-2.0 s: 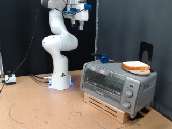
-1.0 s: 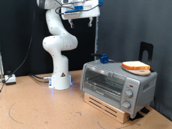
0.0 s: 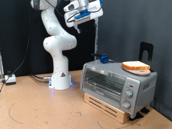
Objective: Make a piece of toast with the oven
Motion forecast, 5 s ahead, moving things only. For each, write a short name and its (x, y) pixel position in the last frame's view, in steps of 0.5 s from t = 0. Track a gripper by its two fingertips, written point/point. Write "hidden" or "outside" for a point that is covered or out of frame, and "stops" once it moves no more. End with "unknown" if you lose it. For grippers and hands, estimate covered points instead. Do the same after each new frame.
glass oven door with grey handle: (103, 84) (103, 84) (103, 84) (103, 84) (103, 84) (103, 84) (103, 84) (103, 84) (103, 84) (101, 85) (98, 88)
gripper: (81, 32)/(95, 27) (84, 33)/(95, 26) (88, 40)/(99, 32) (90, 53)/(100, 45) (91, 55)/(101, 46) (88, 62)/(97, 54) (87, 64)/(97, 55) (86, 71)/(96, 62) (85, 76)/(95, 68) (79, 78)/(89, 71) (73, 83)/(85, 76)

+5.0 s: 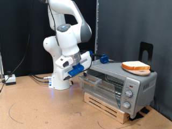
glass oven door with grey handle: (98, 88) (97, 89) (97, 90) (96, 91) (95, 92) (94, 94) (94, 94) (94, 94) (94, 94) (94, 94) (93, 96)
gripper: (73, 83)/(85, 76) (72, 89)/(84, 82) (75, 90)/(88, 82) (74, 92)/(86, 85) (69, 98)/(82, 92) (69, 99)/(83, 92) (72, 99)/(85, 91) stops

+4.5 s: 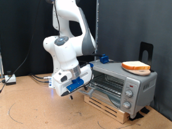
glass oven door with grey handle: (94, 94) (93, 96) (92, 97) (91, 100) (89, 107) stops
gripper: (72, 98)/(85, 90) (72, 98)/(85, 90) (70, 98)/(83, 91) (65, 103)/(79, 96) (63, 109)/(77, 103) (58, 112)/(72, 107) (67, 104)/(80, 94) (74, 89)/(84, 76) (75, 77)/(85, 65) (87, 68)/(92, 54) (91, 58)/(90, 47)

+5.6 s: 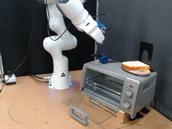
gripper: (101, 43)/(93, 37) (102, 31)/(95, 27) (99, 27)/(93, 22) (102, 37)/(96, 34) (104, 44)/(97, 41) (104, 51)/(97, 47) (104, 56)/(97, 52) (104, 59)/(98, 55) (106, 61)/(99, 57) (107, 62)/(100, 57) (105, 61)/(102, 58)

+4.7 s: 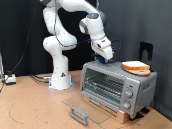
black-handled fork with blue grip block: (104, 59) (104, 58) (101, 56) (97, 53) (92, 50) (88, 49) (83, 49) (89, 53) (94, 57) (100, 62) (107, 59)
gripper: (106, 62)/(101, 58) (105, 60)/(102, 58) (106, 54)/(103, 52) (104, 49)/(101, 48) (94, 51)/(93, 50) (80, 52)/(80, 51) (83, 51)/(82, 50) (89, 56)/(88, 54) (93, 59)/(92, 58) (99, 64)/(98, 61) (106, 61)/(105, 59)

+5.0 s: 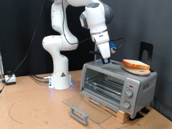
black-handled fork with blue grip block: (107, 59) (110, 60) (113, 61) (115, 62) (115, 60) (115, 59) (110, 59) (95, 59) (79, 60) (62, 61) (59, 67)
slice of bread: (136, 64) (135, 64) (135, 65) (135, 64) (134, 61) (134, 58) (131, 58) (117, 59) (100, 60) (84, 61) (81, 69)
gripper: (106, 61)/(105, 59) (108, 61)/(106, 58) (113, 63)/(111, 61) (116, 65)/(114, 62) (116, 66)/(115, 63) (115, 61)/(113, 59) (111, 60)/(110, 58) (95, 62)/(95, 60) (78, 63)/(78, 61) (60, 64)/(61, 61) (56, 67)/(56, 64)

